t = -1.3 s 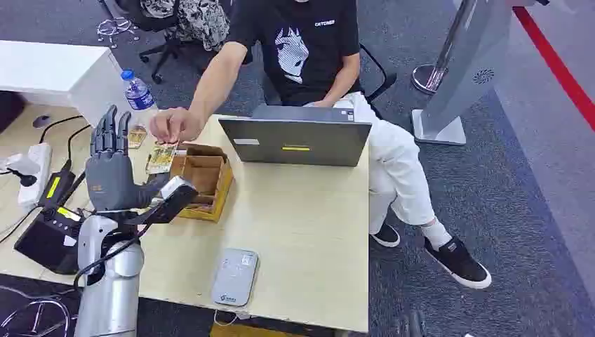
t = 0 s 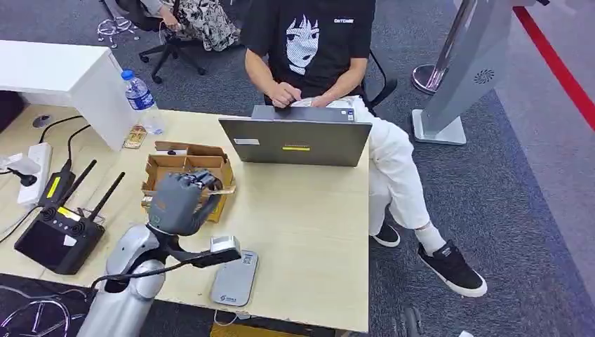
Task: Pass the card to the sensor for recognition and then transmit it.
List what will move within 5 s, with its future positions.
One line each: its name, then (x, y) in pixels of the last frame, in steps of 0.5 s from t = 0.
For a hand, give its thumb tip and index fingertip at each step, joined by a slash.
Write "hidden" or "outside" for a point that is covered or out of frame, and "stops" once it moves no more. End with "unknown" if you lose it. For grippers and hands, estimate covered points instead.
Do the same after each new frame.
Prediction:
small yellow printed card: (219, 191) (225, 231) (229, 258) (232, 257) (234, 219) (226, 158) (203, 144) (191, 139) (199, 124) (209, 125) (213, 136)
left robot hand: (218, 195)/(219, 185) (221, 233)/(225, 224) (225, 259)/(230, 251) (230, 258)/(234, 249) (231, 221)/(234, 212) (225, 163)/(224, 153) (204, 148)/(203, 139) (194, 142)/(192, 133) (197, 145)/(180, 108) (210, 197)/(196, 143) (214, 254)/(215, 203)
right robot hand: (395, 326)/(412, 308) (396, 320)/(412, 304) (395, 314)/(412, 300) (393, 311)/(410, 298) (393, 311)/(409, 298) (393, 314)/(409, 301) (390, 314)/(405, 300) (389, 315)/(403, 300) (389, 315)/(404, 300) (391, 316)/(406, 301) (393, 318)/(409, 303)
human hand on the left: (298, 97)/(291, 103) (304, 102)/(300, 112) (308, 105)/(306, 117) (308, 104)/(305, 115) (307, 103)/(305, 114) (298, 101)/(296, 110) (246, 90)/(235, 93) (208, 114)/(196, 116) (197, 120)/(189, 123) (253, 101)/(248, 108) (309, 96)/(307, 106)

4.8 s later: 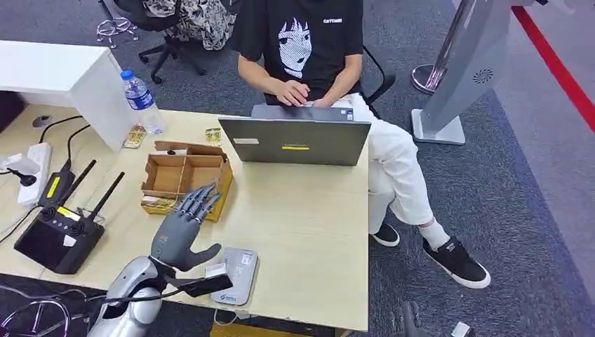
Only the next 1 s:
left robot hand: (219, 247)/(219, 195) (205, 264)/(209, 215) (194, 240)/(193, 192)

